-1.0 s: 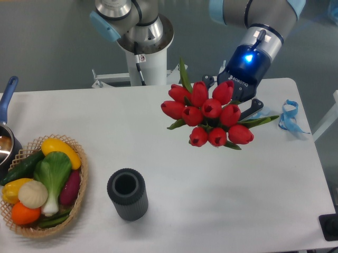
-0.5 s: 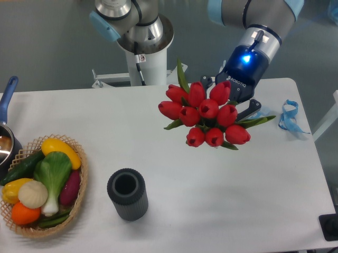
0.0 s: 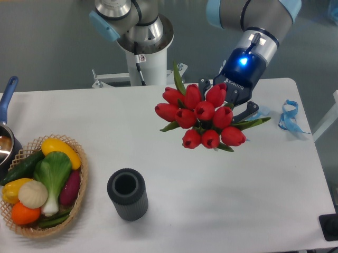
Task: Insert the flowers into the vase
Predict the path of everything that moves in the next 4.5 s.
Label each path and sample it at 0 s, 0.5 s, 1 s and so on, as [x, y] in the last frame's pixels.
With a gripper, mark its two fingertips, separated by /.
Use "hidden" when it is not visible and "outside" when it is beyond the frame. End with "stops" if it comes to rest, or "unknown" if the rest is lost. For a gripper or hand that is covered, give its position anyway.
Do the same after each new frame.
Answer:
red tulip bouquet: [204, 116] [182, 111] [130, 120] [95, 136] [91, 152] [104, 163] [116, 173] [123, 180] stops
gripper: [213, 136]/[200, 129] [191, 139]/[178, 130] [136, 150]/[126, 138] [108, 165]/[100, 153] [103, 172]/[96, 159] [119, 180]/[111, 168] [131, 190]/[123, 179] [139, 196]/[123, 173] [152, 188]/[130, 161] [204, 158]/[176, 141]

